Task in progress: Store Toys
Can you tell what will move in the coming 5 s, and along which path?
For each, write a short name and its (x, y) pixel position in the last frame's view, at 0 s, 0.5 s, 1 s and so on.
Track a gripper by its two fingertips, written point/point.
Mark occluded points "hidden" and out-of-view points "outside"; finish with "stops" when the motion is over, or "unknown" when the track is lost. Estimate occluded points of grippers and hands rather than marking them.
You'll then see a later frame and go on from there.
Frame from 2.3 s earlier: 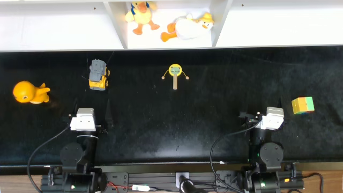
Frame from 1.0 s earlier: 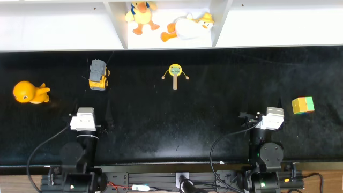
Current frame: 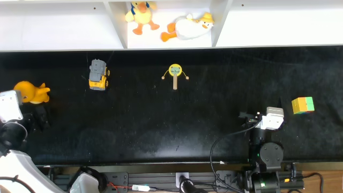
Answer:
orange dinosaur toy: (31, 93) (31, 93) (30, 92) (26, 91) (20, 72) (31, 49) (34, 43) (33, 38) (32, 35) stops
robot's left gripper: (18, 111)/(48, 104) (7, 109)/(36, 102) (7, 95)/(34, 92) (24, 94)/(27, 93) (6, 73)/(9, 72) (23, 48)/(26, 47) (26, 43)/(29, 43) (22, 36)/(25, 35) (23, 34)/(26, 34) (26, 30)/(28, 30) (14, 32)/(41, 27)

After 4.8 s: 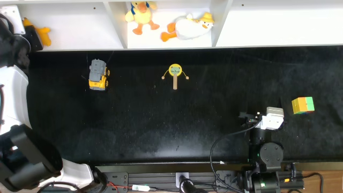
yellow and gray toy truck: (99, 75) (99, 75) (99, 75) (99, 75) (99, 75) (99, 75) (98, 76) (95, 64) (97, 40) (99, 31) (100, 33)
robot's left gripper: (20, 31)/(34, 28) (13, 33)/(42, 27) (15, 41)/(45, 35) (38, 86)/(67, 77) (88, 86)/(113, 86) (91, 77)/(107, 77) (92, 78)/(105, 78) (87, 74)/(100, 74) (87, 36)/(101, 37) (85, 33)/(113, 34) (70, 69)/(101, 69)

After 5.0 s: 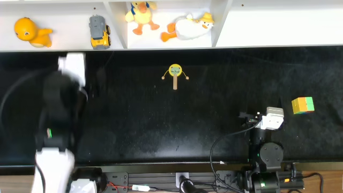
robot's left gripper: (70, 69)/(101, 69) (75, 98)/(105, 97) stops
robot's right gripper: (248, 94)/(279, 98) (248, 94)/(279, 98) (248, 94)/(279, 98) (248, 94)/(280, 98) (232, 99)/(261, 102) (178, 88)/(205, 88) (164, 84)/(188, 86) (169, 84)/(189, 86) (178, 84)/(185, 84) (195, 87)/(197, 88) (239, 79)/(242, 80)

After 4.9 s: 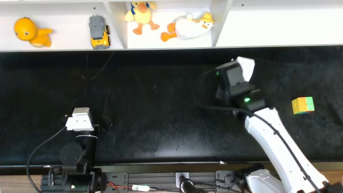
robot's right gripper: (233, 84)/(236, 85) (250, 44)/(254, 44) (234, 29)/(242, 29) (238, 56)/(250, 55) (269, 105)/(296, 120) (273, 105)/(298, 123) (267, 90)/(291, 106) (283, 110)/(313, 111) (297, 111)/(328, 110) (295, 111)/(321, 110) (295, 108)/(318, 108)

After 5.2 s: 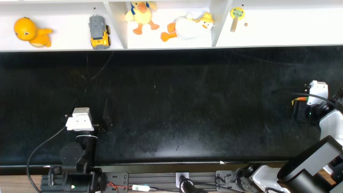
multicolored puzzle cube: (303, 105) (299, 102) (309, 87) (319, 54) (313, 38) (310, 33) stops
robot's right gripper: (294, 109)/(314, 110) (293, 106)/(308, 106) (302, 90)/(317, 92) (313, 56)/(328, 58) (307, 38)/(321, 41) (300, 35)/(320, 39) (288, 41)/(315, 45) (260, 81)/(287, 89) (228, 104)/(255, 104) (242, 98)/(272, 98) (246, 95)/(277, 97)

